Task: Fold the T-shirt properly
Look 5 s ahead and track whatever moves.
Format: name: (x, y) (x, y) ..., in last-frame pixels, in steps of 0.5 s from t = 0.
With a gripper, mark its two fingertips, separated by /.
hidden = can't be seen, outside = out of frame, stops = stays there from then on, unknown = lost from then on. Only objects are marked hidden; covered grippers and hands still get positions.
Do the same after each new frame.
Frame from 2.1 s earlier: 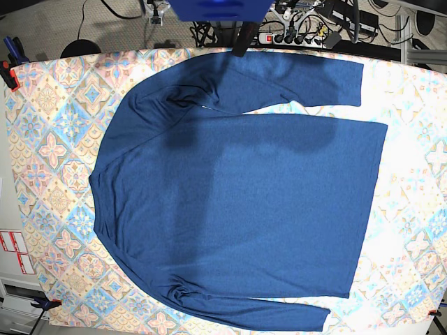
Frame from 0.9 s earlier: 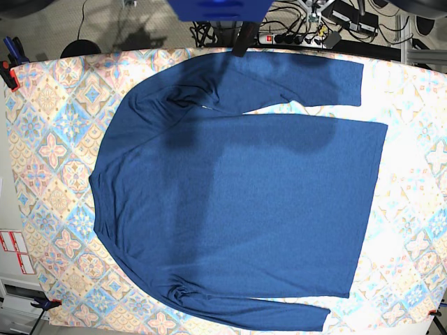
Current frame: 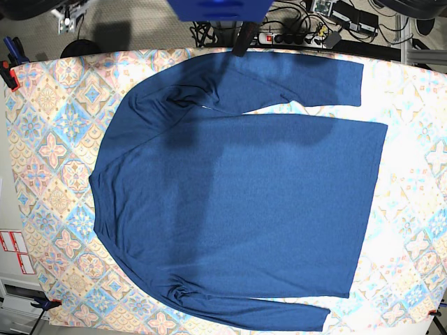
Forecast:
robot's left gripper: (308, 6)/(308, 6) (353, 46)/(343, 48) (373, 65)/(354, 71) (368, 61)/(349, 67) (353, 66)/(339, 68) (342, 57)/(339, 57) (349, 62)/(348, 62) stops
robot's right gripper: (74, 20)/(74, 20) (94, 36)/(94, 36) (109, 49)/(109, 49) (109, 49)/(109, 49) (109, 49)/(109, 49) (124, 50)/(124, 50) (138, 81)/(129, 82) (141, 90)/(129, 91) (132, 103)/(119, 99) (140, 92)/(127, 88) (151, 96)/(145, 95)

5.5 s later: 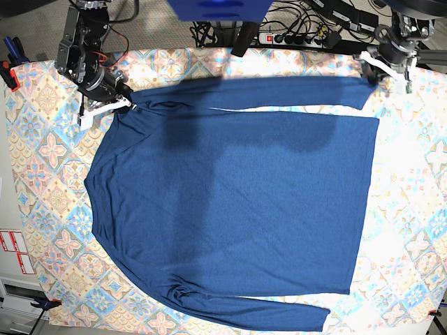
blue long-sleeved T-shirt: (233, 197) (233, 206) (233, 215) (233, 215) (233, 214) (233, 214) (233, 214) (233, 214) (233, 213) (229, 219) (230, 236)
robot's left gripper: (368, 78)/(368, 78) (380, 124)/(380, 124) (383, 145)/(383, 145) (386, 128)/(369, 134) (376, 119)/(359, 125) (364, 113)/(347, 118) (367, 111)/(351, 119) (365, 121)/(350, 129) (357, 121)/(356, 121) (366, 163)/(366, 163) (368, 197)/(367, 197)
robot's right gripper: (132, 102)/(132, 102) (133, 132)/(132, 132) (135, 150)/(135, 150) (134, 150)/(133, 150) (136, 150)/(135, 150) (136, 149)/(135, 149) (136, 149)/(136, 149) (136, 149)/(136, 149) (136, 149)/(136, 149) (136, 157)/(135, 156) (136, 181)/(136, 181)

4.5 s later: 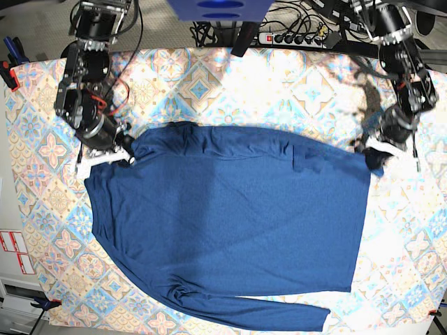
blue long-sleeved T-shirt: (229, 219) (230, 236) (230, 239) stops
robot's left gripper: (366, 163)/(366, 163) (368, 197)/(367, 197) (373, 209)/(372, 209) (376, 209)/(376, 209) (384, 199)/(375, 209) (368, 174)/(358, 184) (360, 169)/(353, 181) (344, 181)/(343, 181) stops
robot's right gripper: (136, 157)/(135, 156) (136, 181)/(136, 181) (137, 203)/(137, 202) (138, 224)/(138, 223) (141, 228)/(136, 221) (133, 191)/(126, 184) (133, 186)/(127, 180) (134, 180)/(128, 173) (127, 172)/(120, 161) (129, 190)/(123, 178) (119, 190)/(113, 178)

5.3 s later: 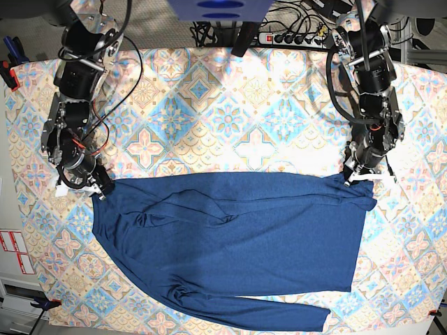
blue long-sleeved T-shirt: (230, 242) (230, 242) (232, 241) (230, 219) (227, 192) (225, 167) (223, 160) (219, 151) (218, 147) stops
robot's left gripper: (346, 178)/(346, 179) (347, 178)/(347, 179) (348, 177)/(348, 177) (356, 161)/(356, 161) (357, 122)/(356, 122) (360, 92)/(359, 92) (357, 77)/(357, 78) (356, 75)/(356, 76) (357, 69)/(353, 72) (362, 57)/(356, 61) (393, 125)/(387, 129)
robot's right gripper: (115, 187)/(108, 175) (116, 187)/(110, 175) (118, 184)/(118, 183) (97, 168)/(96, 166) (83, 120)/(83, 119) (85, 99)/(85, 98) (81, 92)/(80, 90) (78, 75)/(78, 74) (79, 75)/(78, 69) (67, 72)/(67, 66) (51, 93)/(50, 87)

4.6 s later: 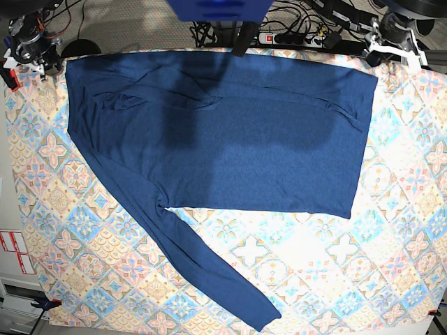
blue long-sleeved T-shirt: (218, 146) (218, 146) (218, 146) (218, 146) (218, 146) (215, 144) (215, 143) (214, 140) (213, 137) (214, 123) (213, 115)
robot's left gripper: (369, 61)/(364, 65) (397, 147)/(391, 151) (385, 180)/(376, 187) (360, 199)/(343, 210) (333, 192)/(328, 194) (339, 175)/(339, 175) (339, 172)/(338, 172) (346, 168)/(345, 168) (346, 166)/(345, 167) (356, 154)/(355, 154) (373, 136)/(372, 136)
robot's right gripper: (63, 71)/(62, 65) (51, 107)/(51, 101) (88, 161)/(83, 153) (92, 168)/(85, 160) (91, 169)/(84, 161) (90, 188)/(79, 178) (115, 183)/(97, 183) (118, 173)/(101, 177) (117, 171)/(117, 172) (97, 146)/(96, 146) (99, 120)/(99, 121)

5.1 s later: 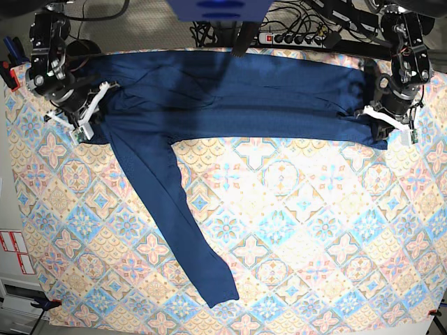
blue long-sleeved T-shirt: (213, 114) (211, 113) (211, 113) (211, 113) (211, 113) (211, 113) (211, 112) (213, 108) (213, 103) stops
robot's left gripper: (373, 134)/(372, 134) (362, 106)/(361, 106) (368, 111)/(356, 113) (370, 123)/(359, 127) (383, 122)/(372, 128) (382, 123)/(372, 128) (382, 122)/(372, 128) (382, 122)/(372, 128) (379, 121)/(369, 127) (379, 121)/(369, 127) (368, 145)/(356, 149)
robot's right gripper: (100, 113)/(99, 113) (100, 105)/(100, 105) (93, 135)/(83, 137) (136, 188)/(118, 194) (162, 202)/(146, 209) (155, 187)/(140, 194) (153, 187)/(152, 188) (175, 173)/(174, 173) (185, 104)/(185, 104) (214, 81)/(213, 82) (216, 86)/(216, 87)

